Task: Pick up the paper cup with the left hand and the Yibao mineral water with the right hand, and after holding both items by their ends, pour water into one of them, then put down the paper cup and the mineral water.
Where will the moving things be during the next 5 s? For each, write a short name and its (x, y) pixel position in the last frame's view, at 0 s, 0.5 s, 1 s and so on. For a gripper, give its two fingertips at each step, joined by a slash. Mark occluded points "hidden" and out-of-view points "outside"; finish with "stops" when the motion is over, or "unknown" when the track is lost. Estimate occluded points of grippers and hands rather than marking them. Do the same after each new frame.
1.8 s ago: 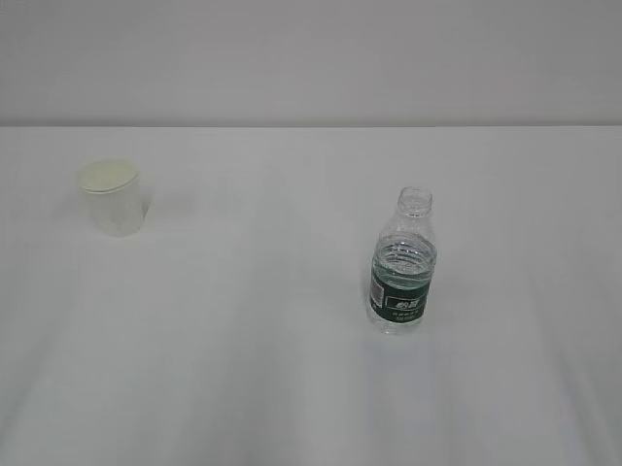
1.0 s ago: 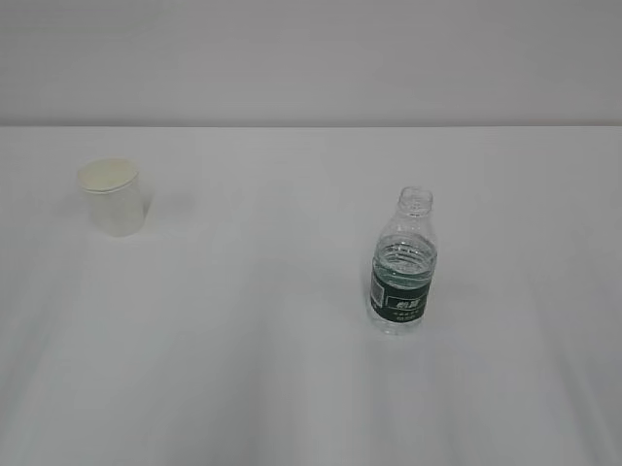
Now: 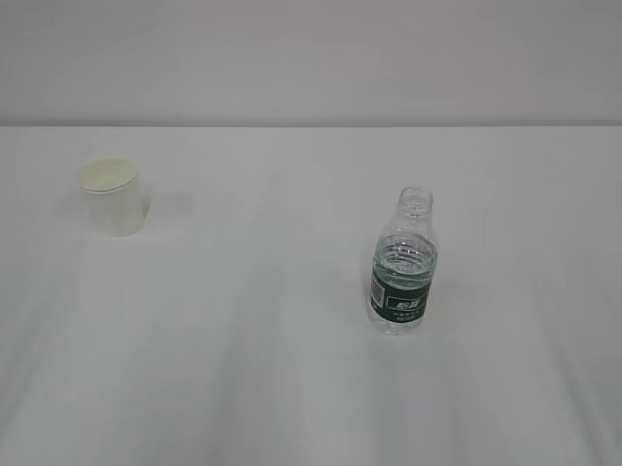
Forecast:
robot's left gripper: outside outside outside outside/(16, 264) outside/(24, 254) outside/(23, 247) outside/(25, 243) outside/(14, 256) outside/(26, 311) outside/(6, 303) outside/(34, 307)
robot's right gripper: outside outside outside (601, 268)/outside (579, 273)/outside (579, 243)/outside (528, 267)/(585, 249) (521, 298)/(576, 278) (513, 312)/(566, 293) stops

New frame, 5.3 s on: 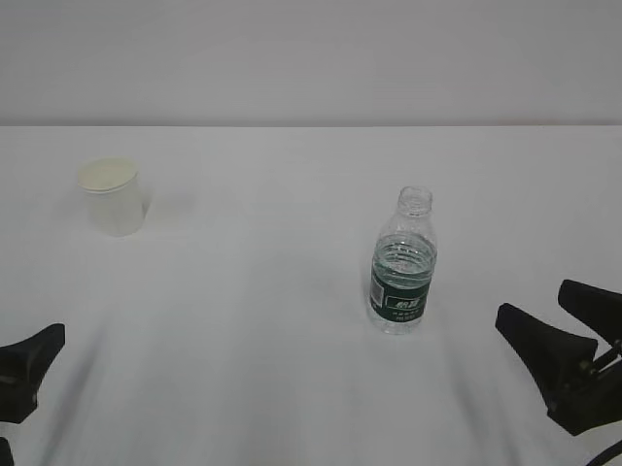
robot's right gripper: (509, 315)/(561, 294) (505, 319)/(557, 296) (454, 354)/(497, 328) (443, 333)/(485, 300) (444, 333)/(486, 299) (437, 324)/(479, 292) (432, 311)/(474, 280) (422, 321)/(464, 289) (415, 323)/(462, 291) (408, 300)/(455, 271) (398, 301)/(442, 271)

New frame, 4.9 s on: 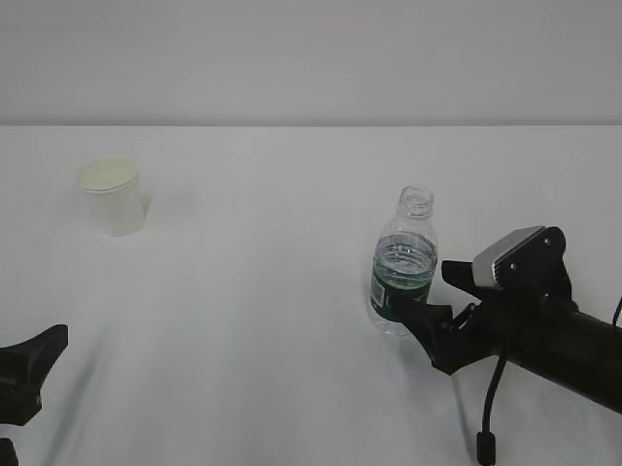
robot's right gripper: (399, 303)/(444, 274) (388, 284)/(431, 254) (383, 283)/(425, 252) (379, 300)/(419, 271) (376, 288)/(417, 260) (373, 289)/(412, 261) (368, 287)/(407, 260) (366, 287)/(403, 261) (367, 286)/(399, 263) stops

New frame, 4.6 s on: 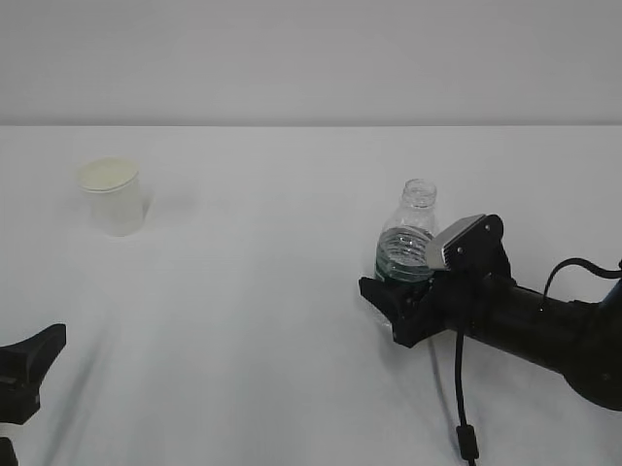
clear water bottle with green label: (406, 256) (407, 254) (408, 251) (410, 246) (413, 231) (423, 217) (438, 203) (454, 189) (469, 179) (481, 172) (485, 169)
robot's right gripper: (368, 285)/(397, 263) (368, 284)/(397, 263) (368, 283)/(397, 263) (370, 274)/(399, 254) (374, 260)/(403, 239) (382, 249)/(413, 227) (395, 239)/(427, 215) (408, 225)/(442, 202) (420, 214)/(457, 195) (434, 206)/(473, 189) (439, 204)/(479, 188)

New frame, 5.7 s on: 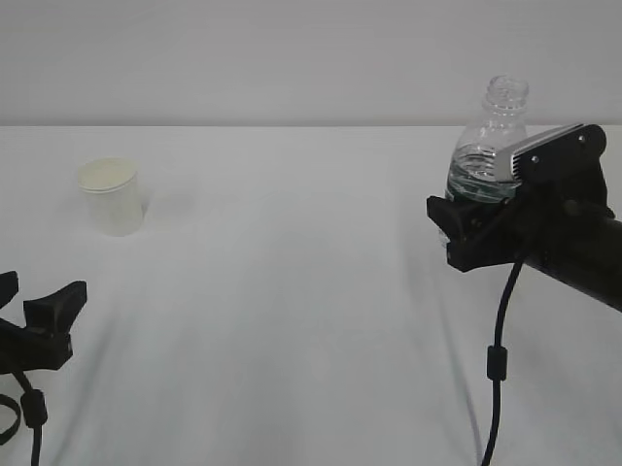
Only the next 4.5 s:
robot's left gripper: (21, 284)/(76, 290) (37, 275)/(90, 278) (38, 260)/(90, 261) (25, 250)/(76, 253) (47, 239)/(94, 244) (65, 233)/(110, 238) (81, 229)/(123, 234) (90, 220)/(130, 224) (95, 205)/(135, 209) (85, 212)/(126, 216)

